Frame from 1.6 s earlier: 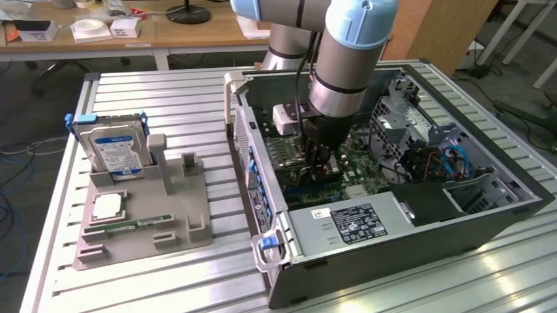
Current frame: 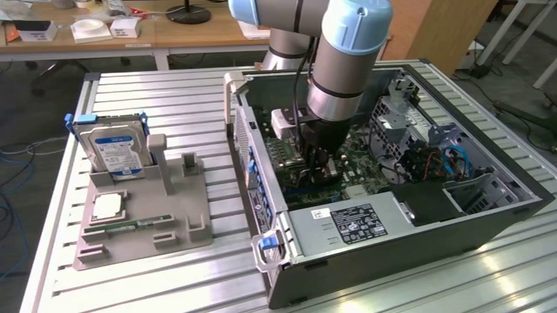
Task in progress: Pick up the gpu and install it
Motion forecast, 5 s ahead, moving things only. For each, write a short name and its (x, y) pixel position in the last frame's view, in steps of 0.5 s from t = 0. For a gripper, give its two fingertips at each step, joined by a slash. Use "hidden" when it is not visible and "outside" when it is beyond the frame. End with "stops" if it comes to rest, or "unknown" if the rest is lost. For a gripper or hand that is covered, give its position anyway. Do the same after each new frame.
gripper: (307, 180)/(310, 187) (306, 181)/(309, 188) (306, 181)/(309, 188) (306, 181)/(309, 188) (306, 181)/(309, 188) (306, 181)/(309, 188) (305, 179)/(310, 189) (305, 176)/(311, 188) (306, 172)/(312, 184) (308, 168)/(313, 180) (309, 164)/(315, 177)

